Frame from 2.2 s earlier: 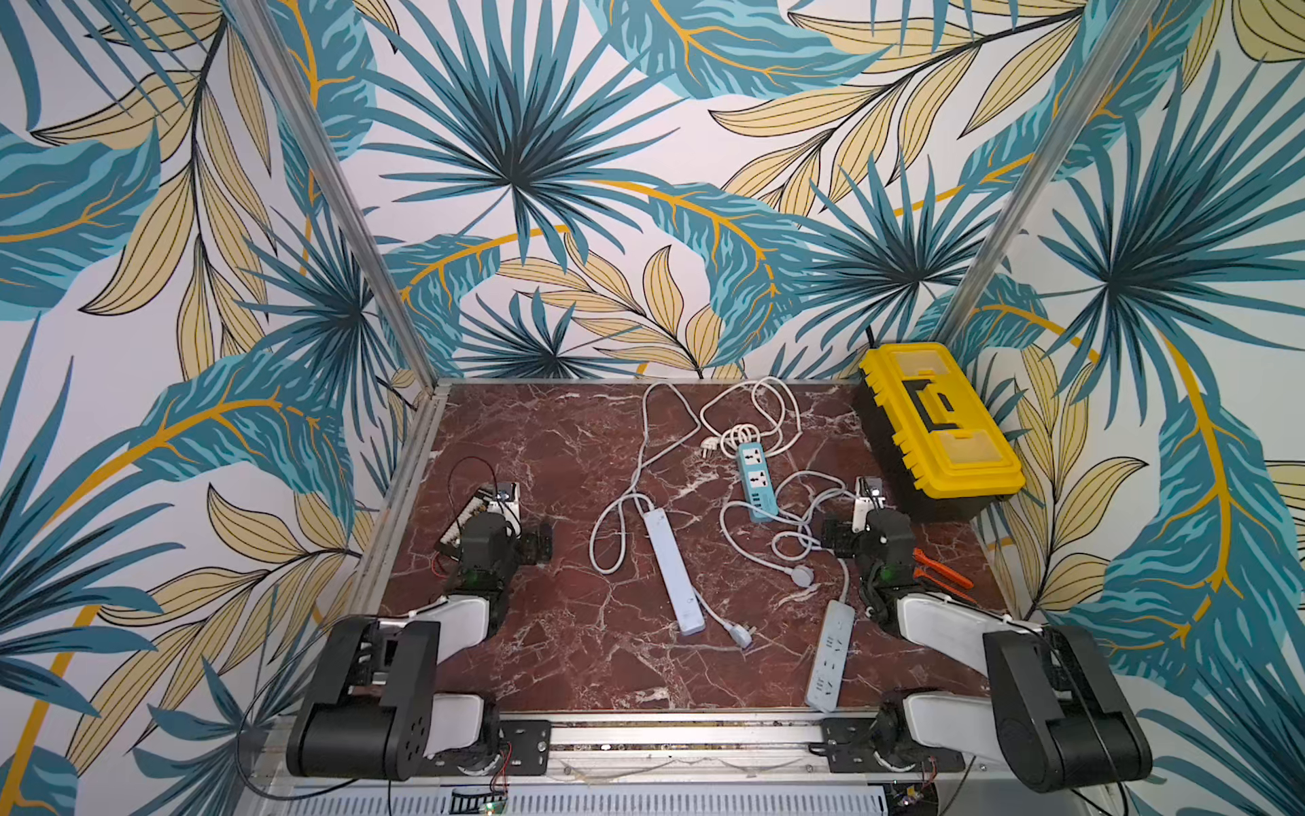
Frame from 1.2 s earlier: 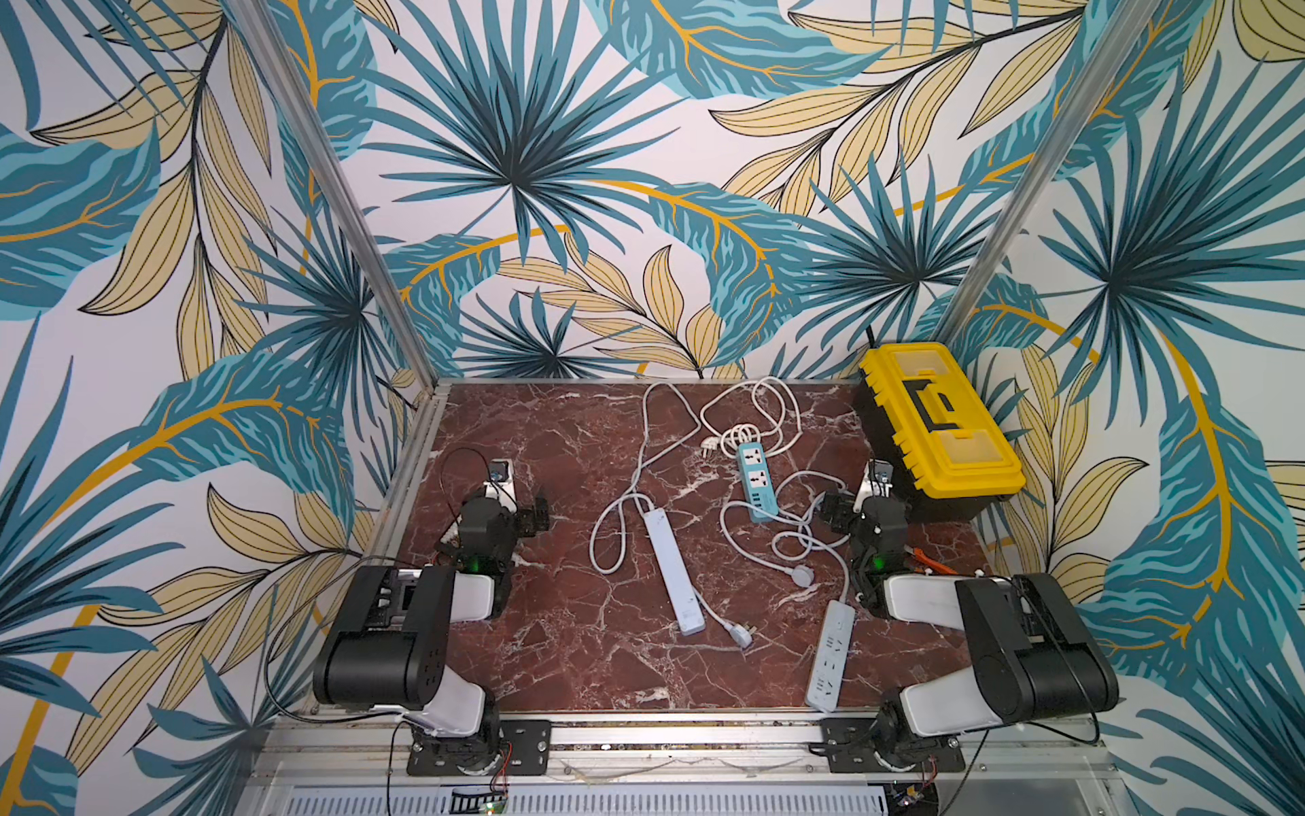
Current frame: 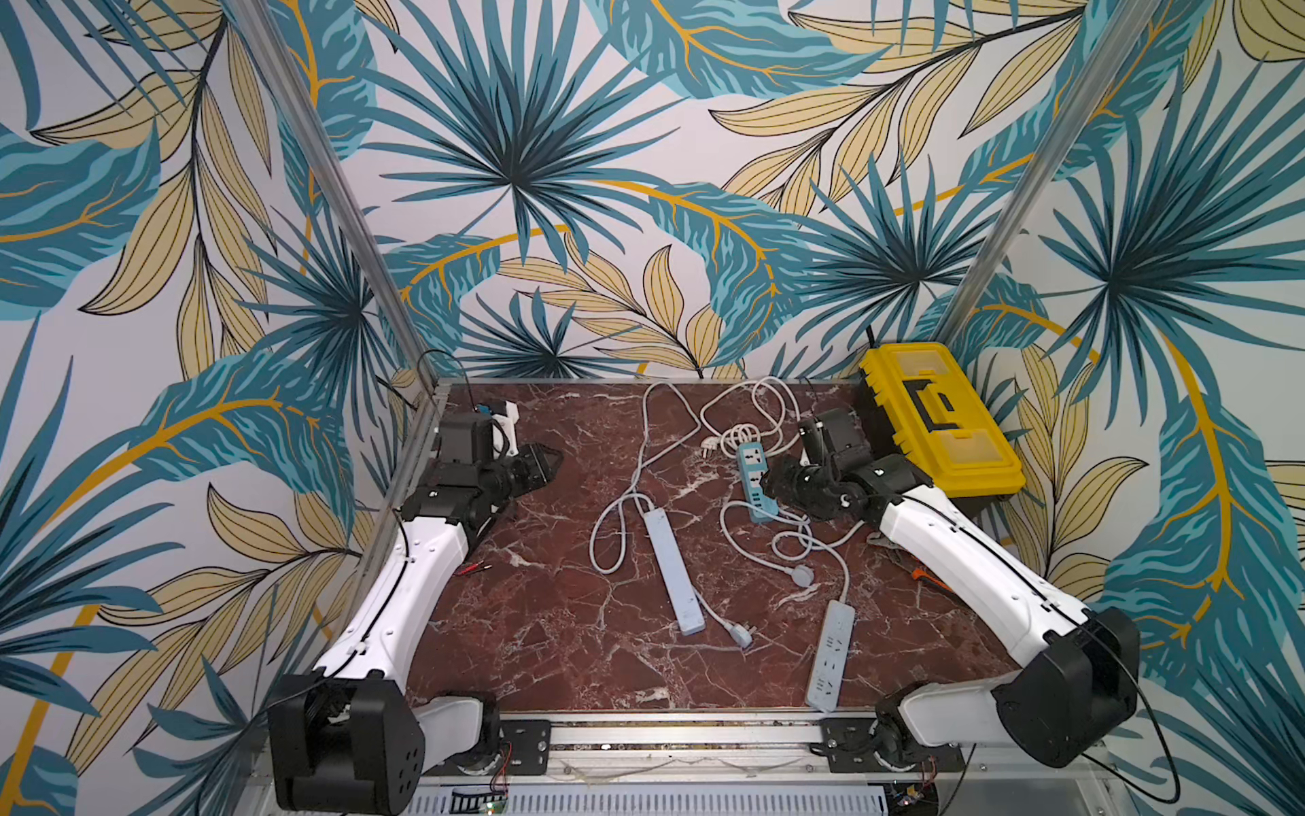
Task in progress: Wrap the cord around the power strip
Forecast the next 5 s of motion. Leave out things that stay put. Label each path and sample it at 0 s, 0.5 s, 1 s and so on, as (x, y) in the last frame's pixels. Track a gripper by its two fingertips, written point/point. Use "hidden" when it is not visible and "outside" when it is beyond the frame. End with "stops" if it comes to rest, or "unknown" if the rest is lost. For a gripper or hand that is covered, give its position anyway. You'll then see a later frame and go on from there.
white power strip: (673, 569) (673, 569) (673, 569) (673, 566) (671, 552) (679, 521) (683, 522) (692, 510) (698, 502) (701, 502) (717, 497)
white cord with plug: (642, 496) (642, 496) (642, 496) (644, 494) (652, 484) (665, 473) (668, 471) (672, 469) (676, 468) (680, 469) (689, 469)
robot's left gripper: (546, 462)/(561, 455) (591, 503)/(592, 503) (540, 509)/(591, 499) (538, 505)/(585, 494) (572, 512)/(621, 511) (642, 551)/(684, 557) (682, 550)/(694, 551) (692, 537)/(699, 534) (705, 532)/(709, 529) (667, 505)/(688, 499) (672, 509)/(710, 529)
robot's right gripper: (765, 481)/(791, 494) (726, 513)/(726, 513) (649, 525)/(697, 522) (644, 533)/(675, 525) (655, 503)/(678, 502) (683, 454)/(707, 464) (683, 455)/(708, 469) (680, 441)/(706, 467) (690, 424)/(698, 438) (709, 439)/(715, 450) (738, 445)/(748, 456)

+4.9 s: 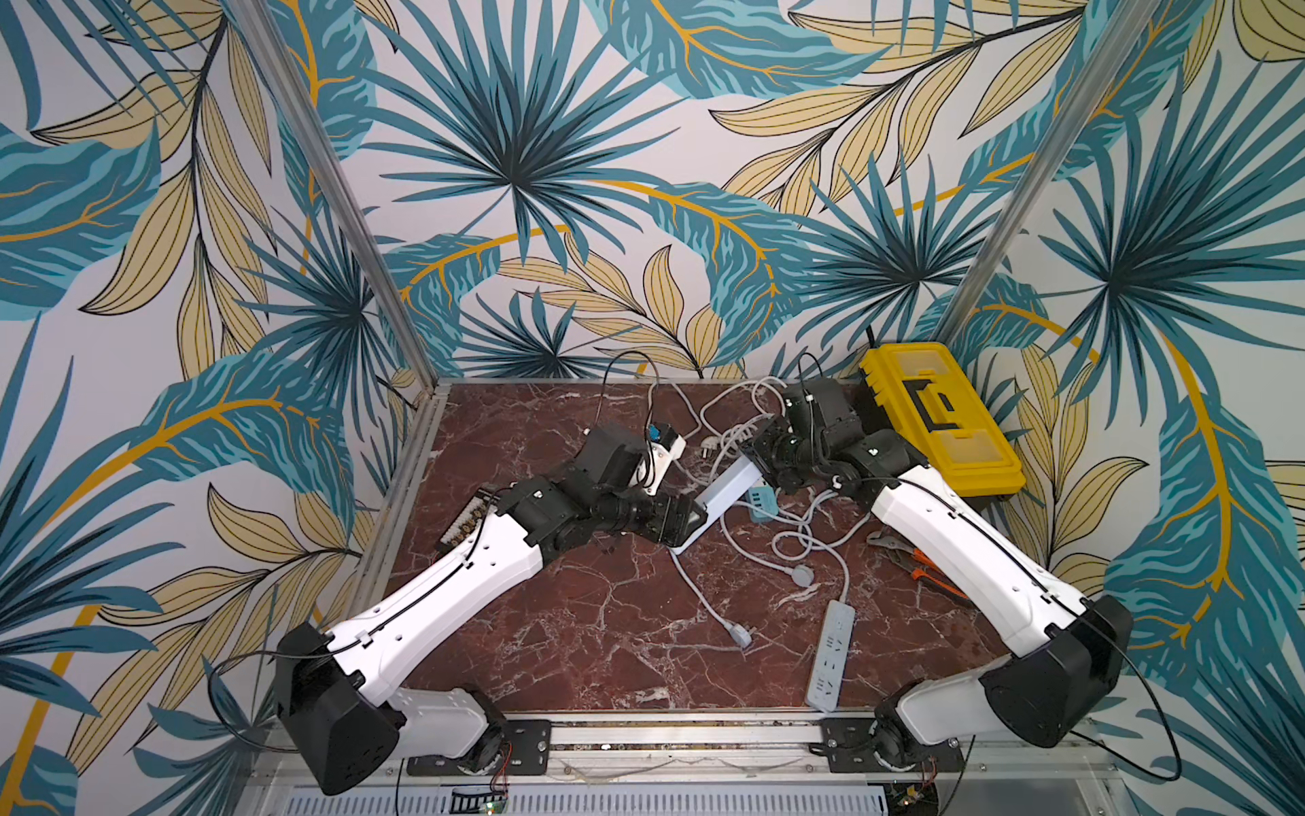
white power strip: (718, 496) (713, 499) (712, 494) (699, 455) (685, 413) (670, 399) (652, 409) (635, 420) (650, 454) (666, 465) (682, 467)
white cord with plug: (689, 469) (689, 469) (689, 465) (675, 452) (660, 439) (657, 437) (665, 445) (672, 452) (679, 477) stops
robot's left gripper: (664, 501)/(703, 516) (680, 521)/(699, 539) (671, 517)/(691, 534) (656, 507)/(677, 521) (657, 444)/(677, 449) (687, 446)/(704, 449) (649, 431)/(665, 433) (616, 433)/(628, 437) (631, 467)/(642, 475) (640, 460)/(651, 470) (662, 480)/(673, 491)
robot's right gripper: (742, 447)/(751, 458) (732, 454)/(742, 465) (717, 440)/(740, 468) (723, 422)/(756, 463) (732, 475)/(770, 484) (673, 437)/(712, 423) (684, 412)/(686, 411) (729, 456)/(731, 454) (710, 483)/(712, 481) (688, 470)/(731, 455) (694, 418)/(725, 442)

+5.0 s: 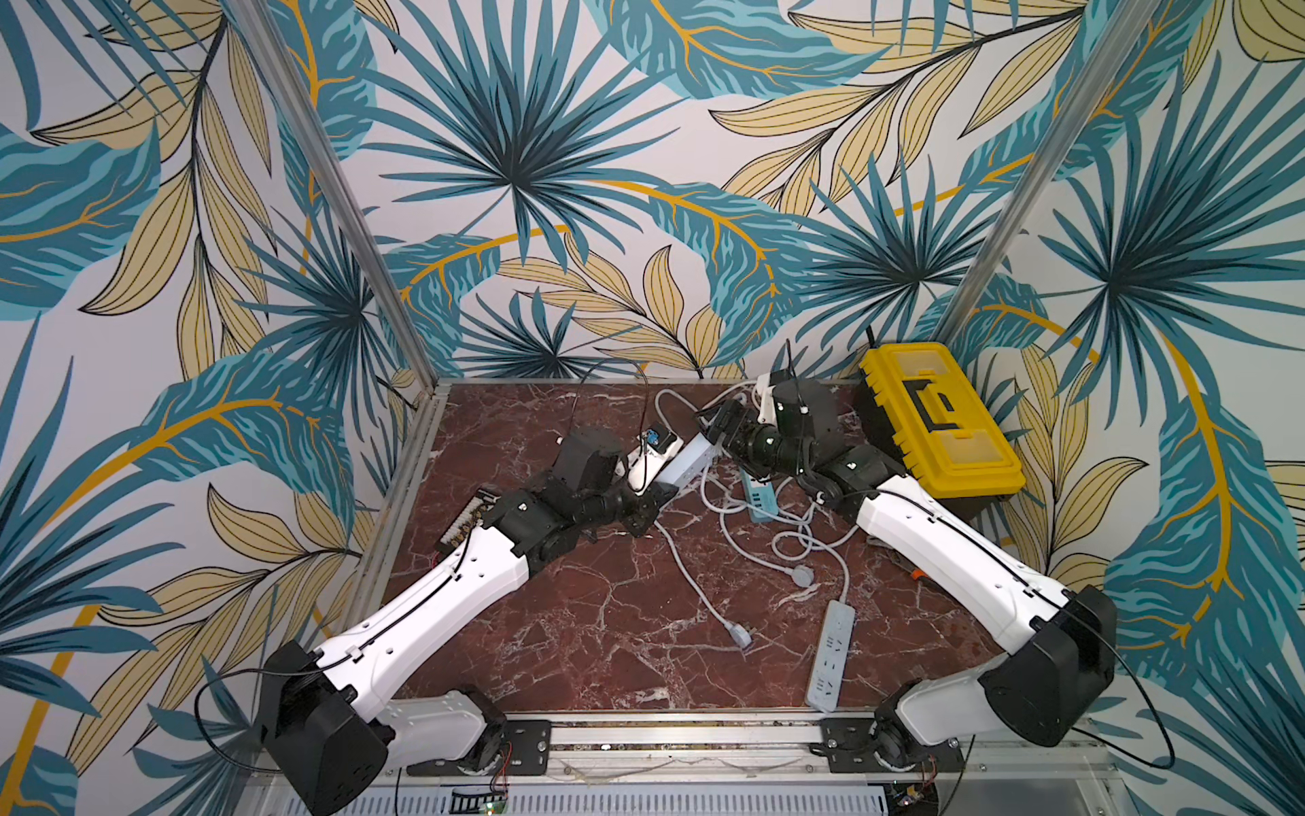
white power strip: (683, 467) (684, 460) (687, 451) (683, 439) (669, 397) (674, 394) (653, 393) (693, 468) (727, 494) (721, 446) (665, 398)
white cord with plug: (687, 483) (687, 480) (687, 477) (684, 470) (668, 449) (666, 441) (667, 446) (698, 472) (726, 475) (717, 462) (696, 454)
robot's left gripper: (663, 480)/(674, 490) (656, 468)/(683, 489) (652, 479)/(677, 500) (653, 478)/(664, 488) (650, 443)/(663, 450) (656, 447)/(668, 454) (625, 432)/(638, 440) (642, 504)/(647, 519) (692, 523)/(695, 541) (683, 474)/(690, 490) (648, 410)/(660, 420)
robot's right gripper: (694, 417)/(723, 441) (695, 403)/(707, 415) (700, 390)/(711, 404) (700, 381)/(719, 405) (725, 469)/(766, 462) (690, 436)/(705, 429) (705, 473)/(707, 470) (753, 427)/(754, 424) (730, 408)/(740, 391) (690, 396)/(712, 385) (707, 422)/(709, 421)

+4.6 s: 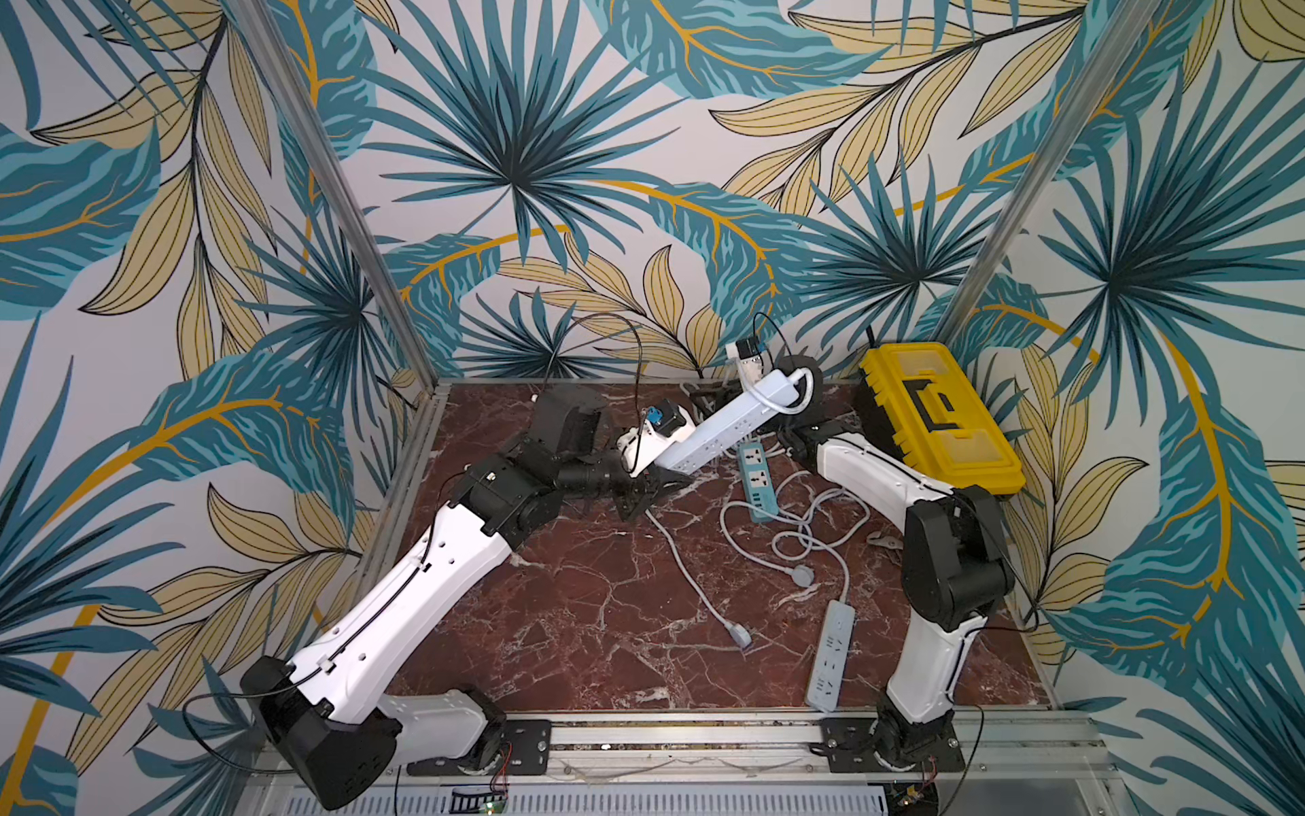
white power strip: (718, 432) (652, 389) (635, 394) (691, 461) (729, 472) (686, 404) (628, 374) (670, 447) (707, 500) (725, 469) (716, 441)
white cord with plug: (714, 459) (692, 453) (683, 455) (706, 466) (729, 461) (701, 449) (678, 451) (706, 471) (729, 484) (736, 468) (727, 452)
robot's left gripper: (682, 465)/(689, 480) (626, 403)/(639, 411) (594, 415)/(607, 424) (655, 516)/(660, 531) (694, 504)/(698, 520) (668, 443)/(678, 454) (576, 408)/(589, 413) (639, 504)/(646, 516) (670, 530)/(675, 544) (690, 502)/(694, 517) (691, 490)/(697, 504)
robot's right gripper: (692, 395)/(713, 386) (713, 438)/(715, 437) (744, 436)/(747, 434) (741, 362)/(743, 359) (693, 366)/(705, 355) (685, 390)/(688, 389) (708, 463)/(710, 461) (726, 403)/(727, 401) (702, 397)/(705, 392) (690, 394)/(708, 383) (682, 387)/(701, 382)

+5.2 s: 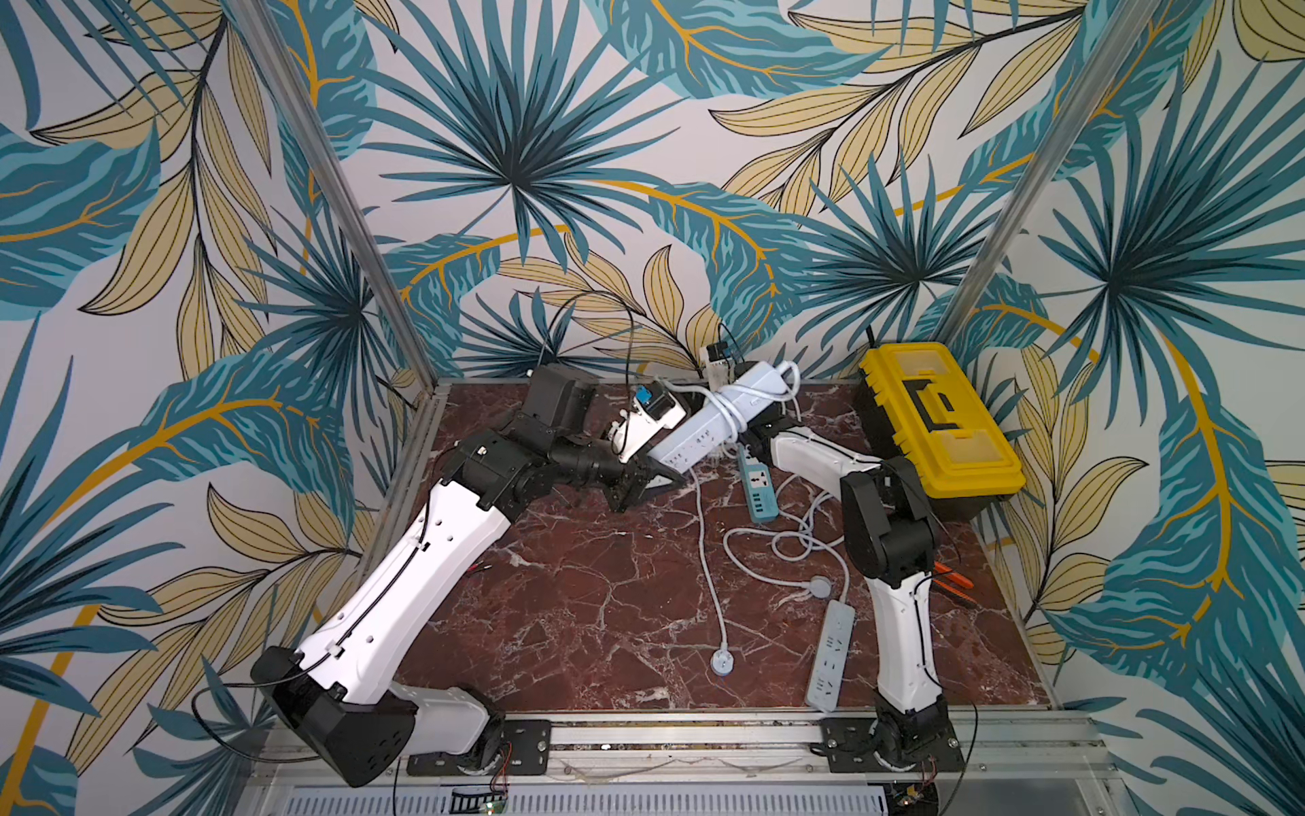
white power strip: (705, 430) (598, 387) (605, 405) (668, 461) (702, 460) (718, 417) (653, 345) (603, 344) (604, 336) (639, 340) (680, 350)
white cord with plug: (720, 447) (694, 444) (693, 432) (713, 439) (731, 441) (737, 419) (711, 404) (696, 428) (700, 418) (705, 422) (709, 432)
robot's left gripper: (673, 467)/(681, 480) (523, 401)/(538, 404) (571, 447)/(583, 454) (640, 503)/(648, 512) (681, 500)/(684, 510) (699, 467)/(704, 477) (639, 393)/(650, 397) (576, 387)/(591, 390) (578, 396)/(591, 400) (627, 381)/(639, 388) (656, 398)/(667, 407)
robot's right gripper: (682, 389)/(685, 388) (711, 420)/(713, 419) (714, 355)/(716, 352) (686, 309)/(688, 307) (699, 326)/(700, 324) (679, 362)/(691, 359) (682, 415)/(683, 415) (677, 430)/(678, 428) (706, 405)/(724, 388) (704, 405)/(739, 392) (680, 382)/(717, 376)

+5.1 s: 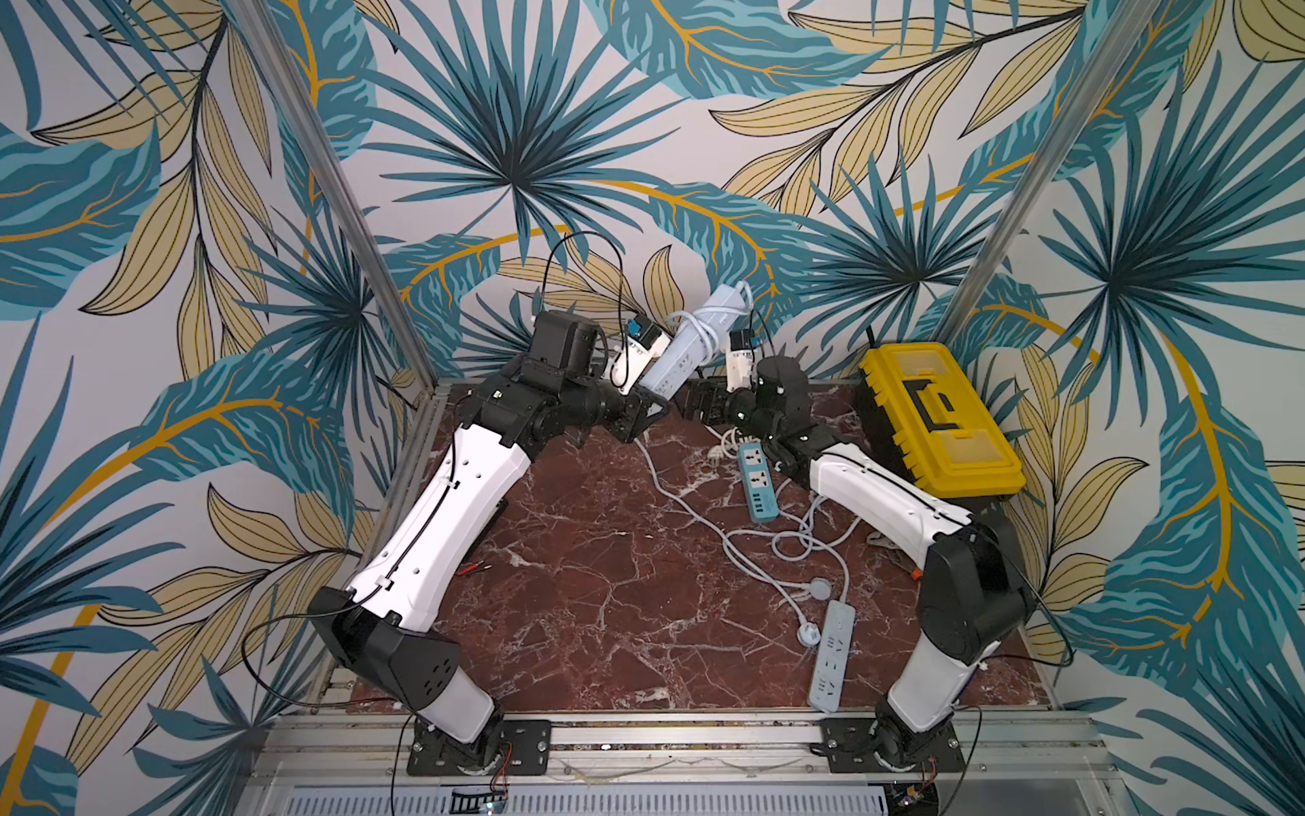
white power strip: (687, 351) (663, 341) (628, 352) (662, 438) (670, 456) (688, 468) (697, 462) (709, 412) (645, 345) (632, 387) (671, 457)
white cord with plug: (710, 432) (712, 424) (700, 438) (722, 479) (722, 485) (741, 489) (756, 463) (755, 430) (700, 398) (701, 436) (734, 469)
robot's left gripper: (659, 400)/(670, 409) (638, 391)/(650, 398) (591, 390)/(605, 398) (632, 472)/(640, 484) (623, 477)/(630, 491) (650, 492)/(656, 506) (659, 488)/(665, 501) (678, 453)/(685, 465) (608, 390)/(620, 395) (590, 423)/(602, 432) (647, 493)/(653, 507)
robot's right gripper: (670, 383)/(707, 380) (688, 385)/(690, 385) (681, 424)/(683, 422) (698, 378)/(699, 375) (722, 398)/(722, 395) (723, 385)/(723, 382) (705, 393)/(722, 369) (691, 378)/(716, 368) (676, 431)/(678, 430) (692, 427)/(693, 425) (704, 382)/(704, 380)

